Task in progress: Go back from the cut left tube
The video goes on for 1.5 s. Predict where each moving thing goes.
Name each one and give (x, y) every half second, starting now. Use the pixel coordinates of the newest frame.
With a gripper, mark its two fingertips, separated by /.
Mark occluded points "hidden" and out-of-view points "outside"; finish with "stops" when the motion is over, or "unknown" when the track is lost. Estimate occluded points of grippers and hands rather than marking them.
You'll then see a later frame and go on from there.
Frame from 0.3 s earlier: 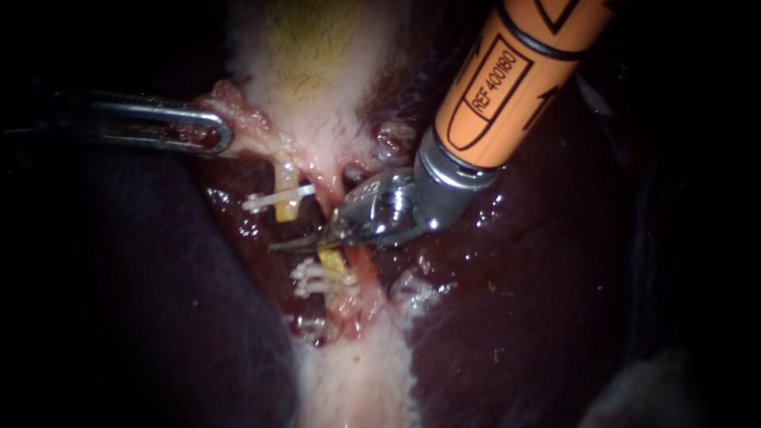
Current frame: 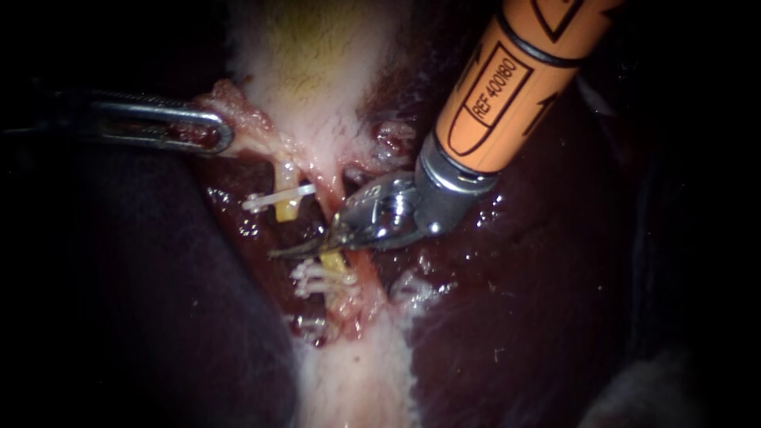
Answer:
right gripper (curved surgical scissors): (269, 252)/(270, 256) (275, 237)/(272, 290) (329, 254)/(331, 315) (465, 222)/(472, 291)

